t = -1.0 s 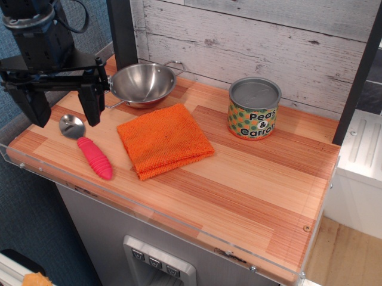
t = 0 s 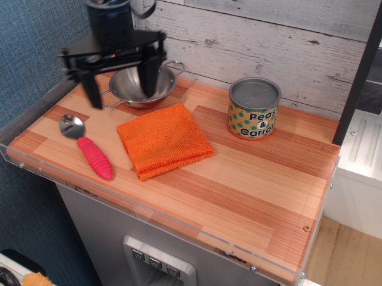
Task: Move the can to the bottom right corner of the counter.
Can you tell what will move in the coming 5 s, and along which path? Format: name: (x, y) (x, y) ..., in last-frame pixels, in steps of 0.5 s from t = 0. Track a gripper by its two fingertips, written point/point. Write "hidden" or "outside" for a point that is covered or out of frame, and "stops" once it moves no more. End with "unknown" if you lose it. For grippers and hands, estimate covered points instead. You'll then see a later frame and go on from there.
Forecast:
peas and carrots can: (254, 109) (254, 109) (254, 109) (254, 109) (254, 109) (258, 117) (259, 133) (243, 153) (242, 176) (244, 198) (247, 209)
black robot gripper: (98, 108)/(150, 96) (148, 88)/(187, 70) (181, 86)/(215, 69) (205, 86)/(238, 71) (221, 92)/(255, 76) (228, 101)/(267, 89) (230, 119)/(274, 111) (217, 131)/(265, 132) (217, 152)/(268, 154) (216, 171)/(270, 173) (220, 177)/(275, 180)

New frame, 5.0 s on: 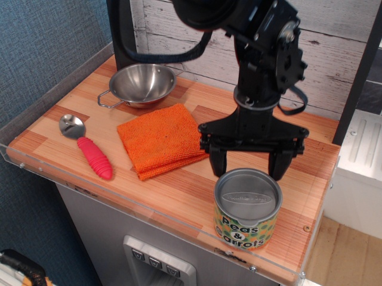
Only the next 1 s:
black robot gripper: (220, 177)/(275, 180) (202, 134)/(255, 138) (143, 102)/(190, 106)

